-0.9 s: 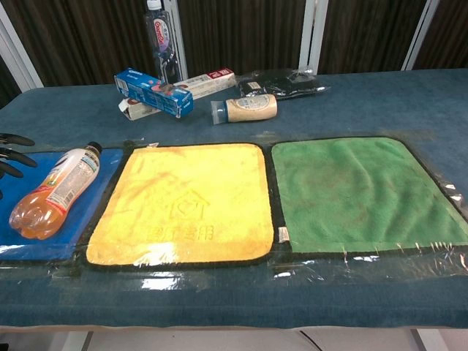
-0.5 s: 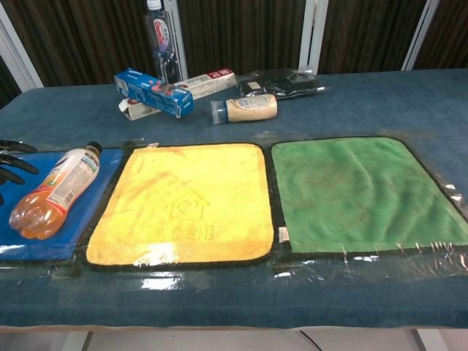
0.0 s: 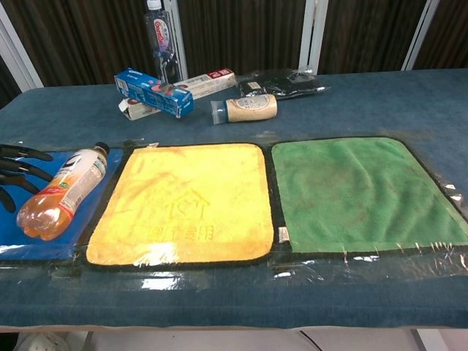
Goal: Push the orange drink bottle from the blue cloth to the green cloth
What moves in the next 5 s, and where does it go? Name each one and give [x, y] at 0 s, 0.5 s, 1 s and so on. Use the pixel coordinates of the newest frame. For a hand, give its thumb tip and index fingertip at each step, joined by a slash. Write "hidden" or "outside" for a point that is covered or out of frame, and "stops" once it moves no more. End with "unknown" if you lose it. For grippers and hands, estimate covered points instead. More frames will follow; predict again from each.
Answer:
orange drink bottle: [64, 193] [91, 195] [113, 197] [132, 198] [161, 197] [178, 197] [195, 197] [208, 196] [229, 195] [250, 195] [273, 195]
black five-fingered robot hand: [28, 167]/[53, 159] [51, 170]/[75, 161] [72, 175]/[95, 167] [87, 179]/[111, 178] [107, 172]/[138, 176] [126, 169]/[156, 175] [144, 167]/[172, 173] [160, 165]/[185, 173] [185, 162]/[205, 173] [210, 161]/[227, 172] [237, 154]/[250, 164]

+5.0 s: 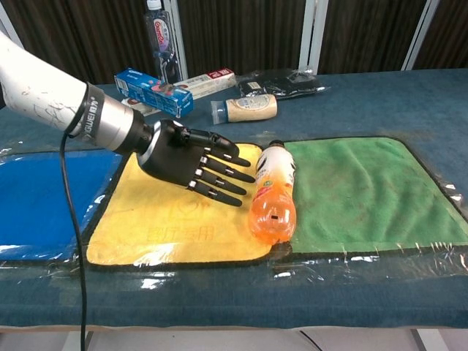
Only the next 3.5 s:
orange drink bottle: [273, 195] [298, 198] [324, 201] [343, 203] [353, 204] [363, 205] stops
black five-fingered robot hand: [237, 154]/[250, 164] [260, 160]/[273, 171] [284, 167]/[298, 179] [303, 173]/[317, 184] [315, 172]/[330, 182] [332, 166]/[347, 177] [311, 138]/[328, 146] [189, 75]/[207, 73]

